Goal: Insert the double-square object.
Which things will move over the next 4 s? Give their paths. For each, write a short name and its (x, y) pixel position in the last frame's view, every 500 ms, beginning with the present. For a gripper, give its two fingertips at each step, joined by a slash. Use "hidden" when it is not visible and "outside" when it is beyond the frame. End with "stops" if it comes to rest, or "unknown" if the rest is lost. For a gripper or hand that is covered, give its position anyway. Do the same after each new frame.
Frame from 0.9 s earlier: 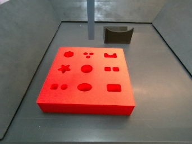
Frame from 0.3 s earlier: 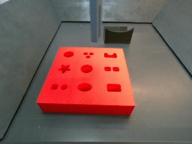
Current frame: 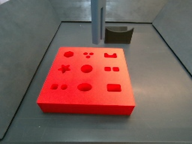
blue-gray double-square peg: (98, 3) (100, 4) (99, 6) (107, 10) (115, 14) (118, 25) (119, 39) (117, 44) (114, 51)
gripper: outside outside outside outside outside (119, 11)/(118, 5) (123, 32)/(122, 24) (118, 35)/(118, 27) (116, 43)/(115, 35)

